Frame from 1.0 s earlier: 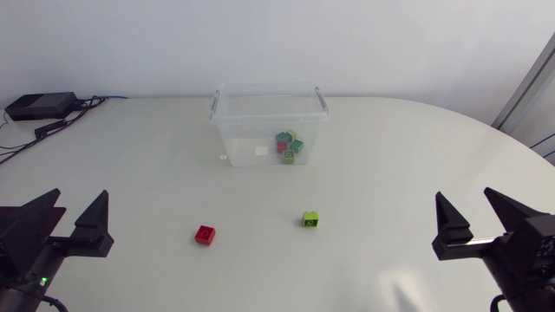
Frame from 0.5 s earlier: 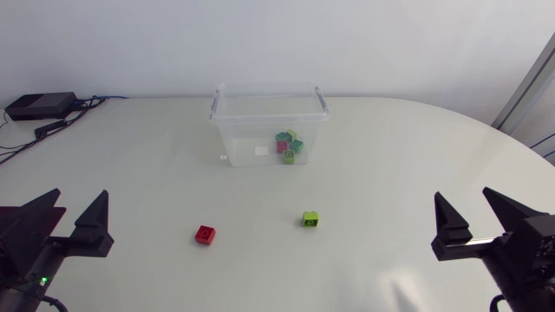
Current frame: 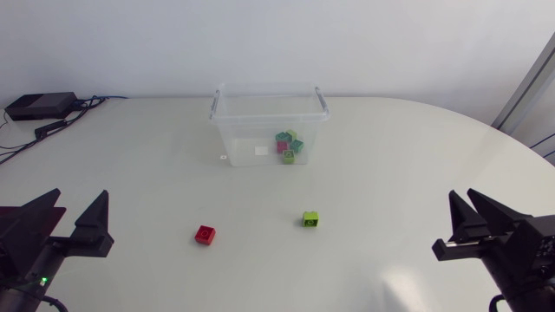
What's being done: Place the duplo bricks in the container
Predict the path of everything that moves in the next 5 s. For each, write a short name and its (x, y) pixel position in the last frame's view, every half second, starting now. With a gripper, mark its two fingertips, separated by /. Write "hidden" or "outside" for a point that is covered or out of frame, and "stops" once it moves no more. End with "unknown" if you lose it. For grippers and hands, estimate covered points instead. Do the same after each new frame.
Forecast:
robot's left gripper: (64, 193)/(114, 196) (63, 193)/(113, 195) (40, 137)/(92, 133) (117, 169)/(157, 167) (167, 204)/(202, 210) (183, 227)/(215, 239) (197, 235)/(213, 242) (201, 210)/(212, 215) (191, 135)/(204, 138) (209, 104)/(221, 105) (222, 100)/(234, 101)
robot's right gripper: (445, 195)/(463, 194) (428, 197)/(474, 193) (428, 150)/(477, 147) (401, 145)/(445, 147) (360, 175)/(398, 177) (334, 205)/(369, 203) (320, 218)/(354, 213) (303, 212)/(338, 208) (300, 224)/(334, 219) (301, 227)/(327, 222) (305, 228)/(317, 224)

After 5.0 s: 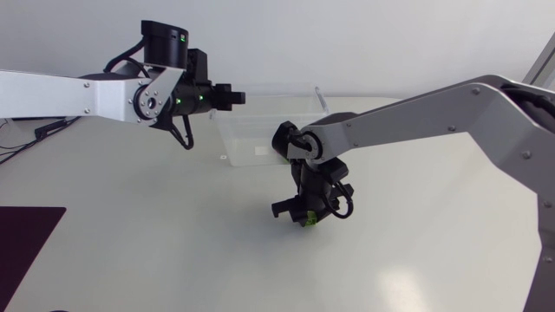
red duplo brick: hidden (226, 105) (270, 149) stops
lime green duplo brick: (310, 218) (329, 193) (358, 114) (343, 91) hidden hidden hidden (277, 152) stops
robot's left gripper: (222, 100)/(234, 101) (226, 101)/(243, 102) (210, 107)/(242, 109) (177, 94)/(217, 96) (133, 124)/(178, 128) (106, 137)/(153, 142) (70, 144)/(121, 150) (32, 151)/(88, 155) (11, 155)/(72, 158) (29, 170)/(86, 173) (60, 188)/(111, 190)
robot's right gripper: (305, 228)/(317, 224) (322, 205)/(336, 201) (345, 126)/(360, 125) (325, 98)/(339, 97) (287, 88)/(300, 86) (273, 101)/(301, 96) (318, 59)/(361, 54) (391, 89)/(441, 85) (438, 134)/(494, 131) (449, 163)/(506, 160) (437, 188)/(488, 187)

